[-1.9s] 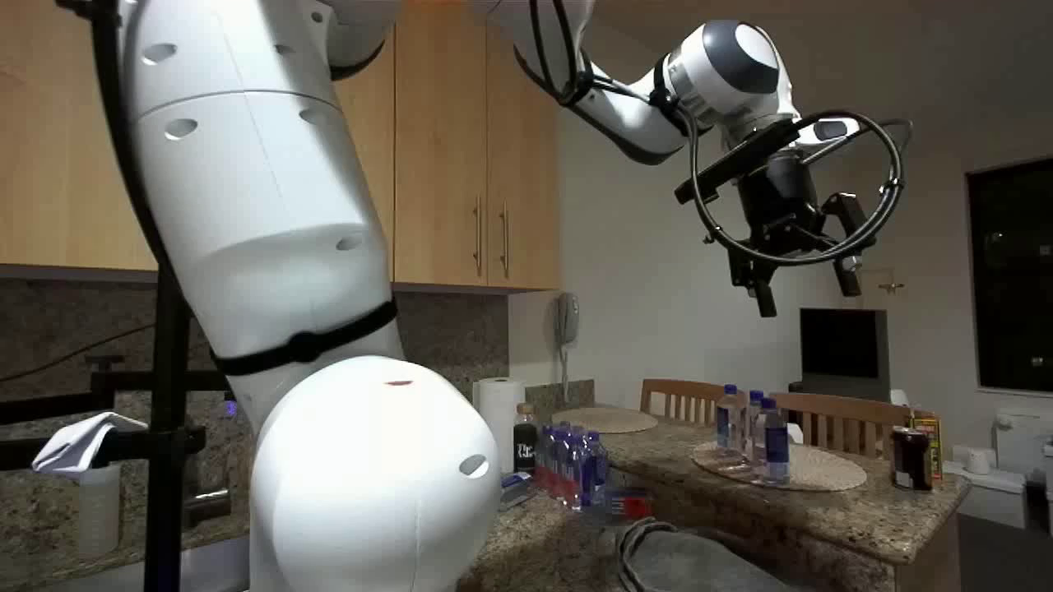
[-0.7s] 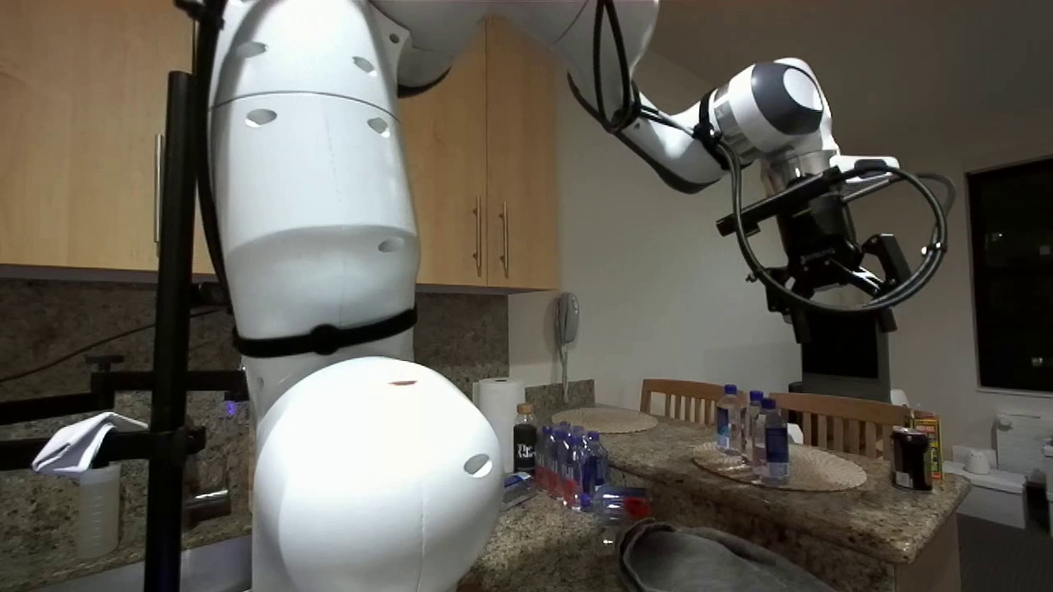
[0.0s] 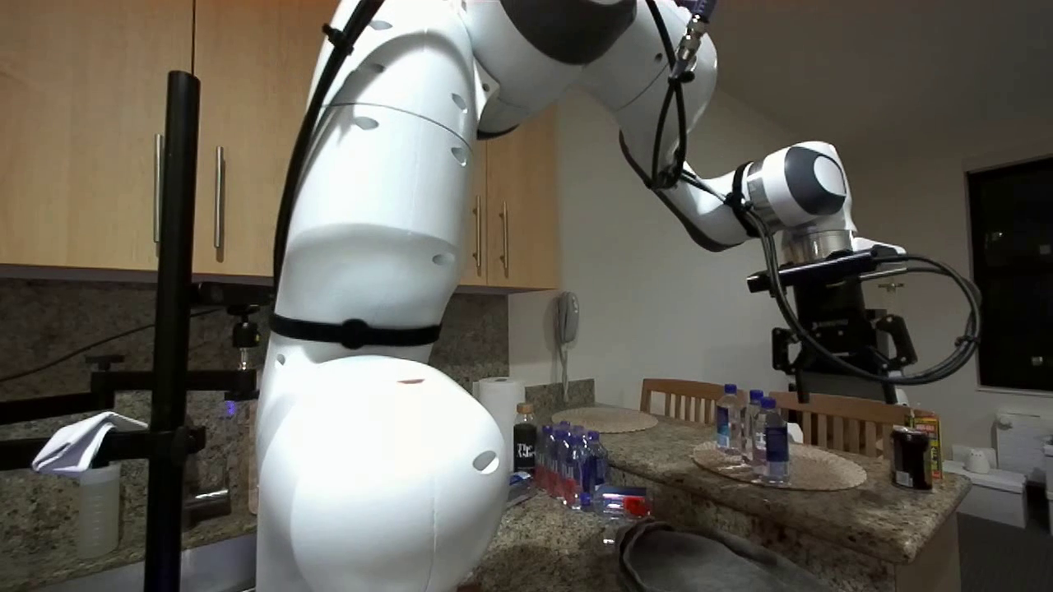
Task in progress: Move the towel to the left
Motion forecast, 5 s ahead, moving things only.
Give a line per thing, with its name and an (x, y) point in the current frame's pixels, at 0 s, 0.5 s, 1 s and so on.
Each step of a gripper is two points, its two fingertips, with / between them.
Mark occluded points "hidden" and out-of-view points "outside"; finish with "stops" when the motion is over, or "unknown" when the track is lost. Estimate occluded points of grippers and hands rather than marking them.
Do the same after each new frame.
gripper: (889, 403)/(809, 403) (893, 409)/(813, 410) (878, 431)/(800, 430) (884, 466)/(808, 460) (883, 525)/(808, 512) (883, 525)/(809, 513) (884, 505)/(814, 497) (875, 535)/(807, 518) (951, 539)/(874, 521) (1014, 542)/(927, 518) (928, 546)/(855, 520)

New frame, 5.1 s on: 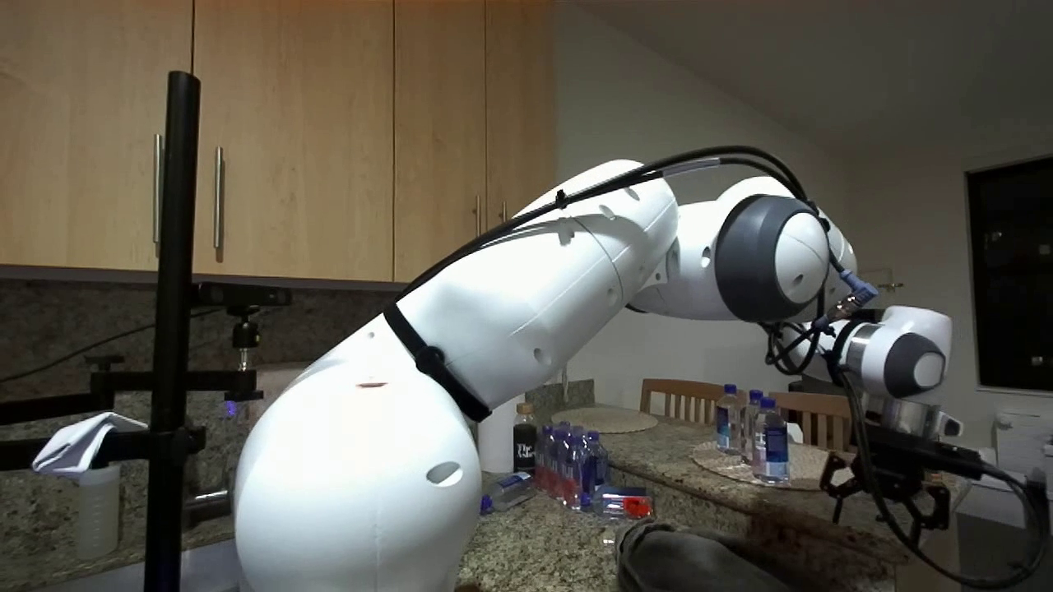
gripper: (912, 548)/(841, 523) (892, 555)/(821, 534) (817, 580)/(754, 560) (808, 574)/(746, 555) outside/(736, 577) outside/(778, 583) outside/(808, 590) outside outside outside outside

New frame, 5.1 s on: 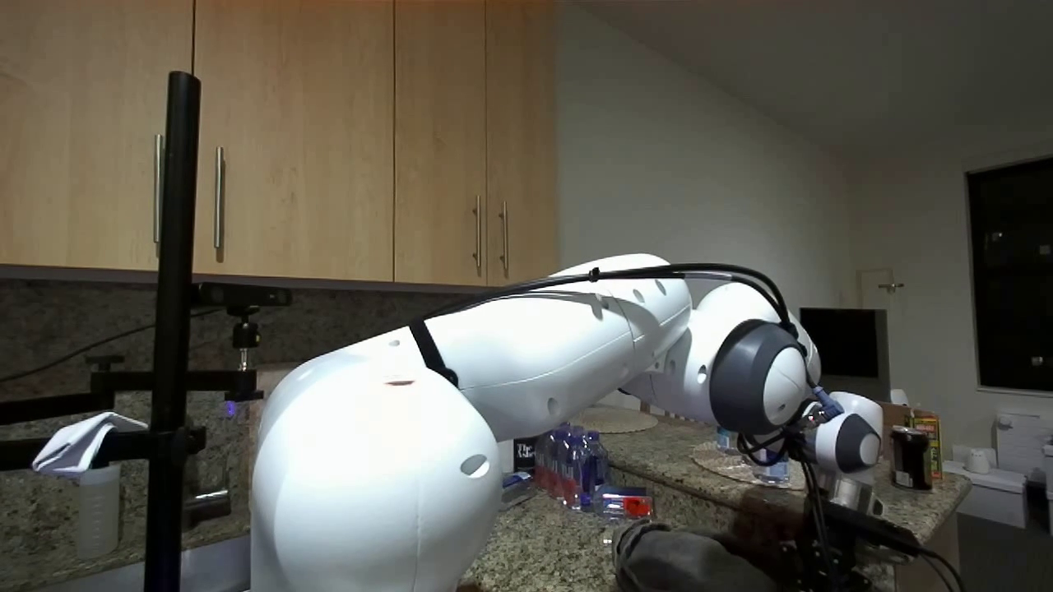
gray towel: (711, 569) (706, 567) (706, 557) (681, 550) (656, 539) (640, 529) (625, 519) (608, 510) (582, 510) (572, 514) (562, 516)
gripper: outside (791, 579)/(787, 577) (769, 516)/(764, 514) (709, 485)/(705, 483) (665, 461)/(661, 459) (630, 451)/(627, 449) (606, 445)/(603, 443) (585, 437)/(582, 436) (562, 438)/(559, 437) (541, 451)/(538, 450) (535, 454)/(532, 454)

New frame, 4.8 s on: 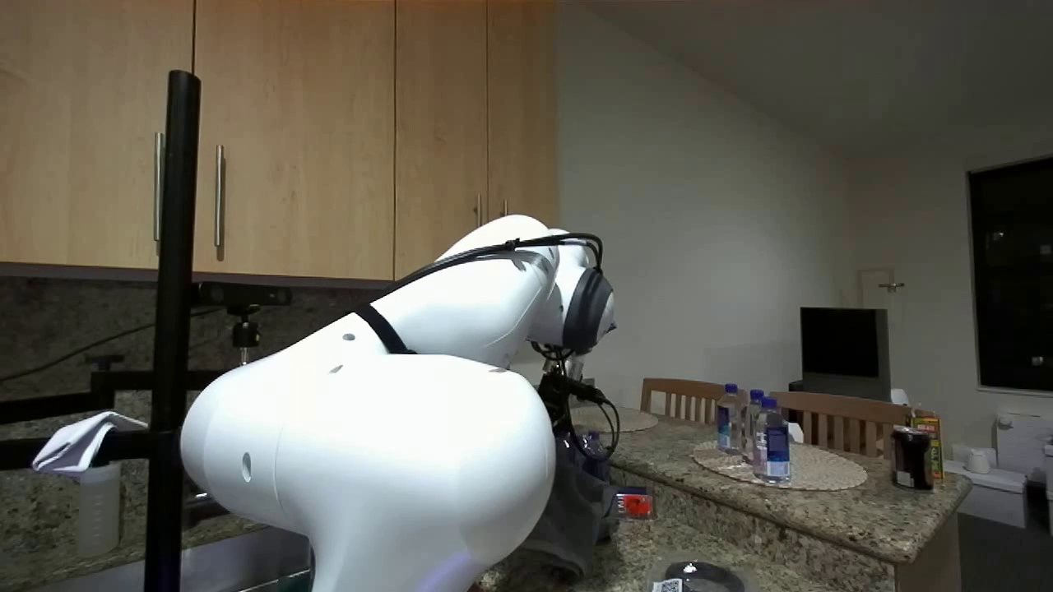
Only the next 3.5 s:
gripper: (534, 453)/(531, 452) (540, 456)/(535, 456) (559, 461)/(538, 461) (573, 465)/(537, 466) (575, 458)/(537, 459) (588, 447)/(549, 446) (595, 438)/(556, 434) (594, 435)/(555, 430)

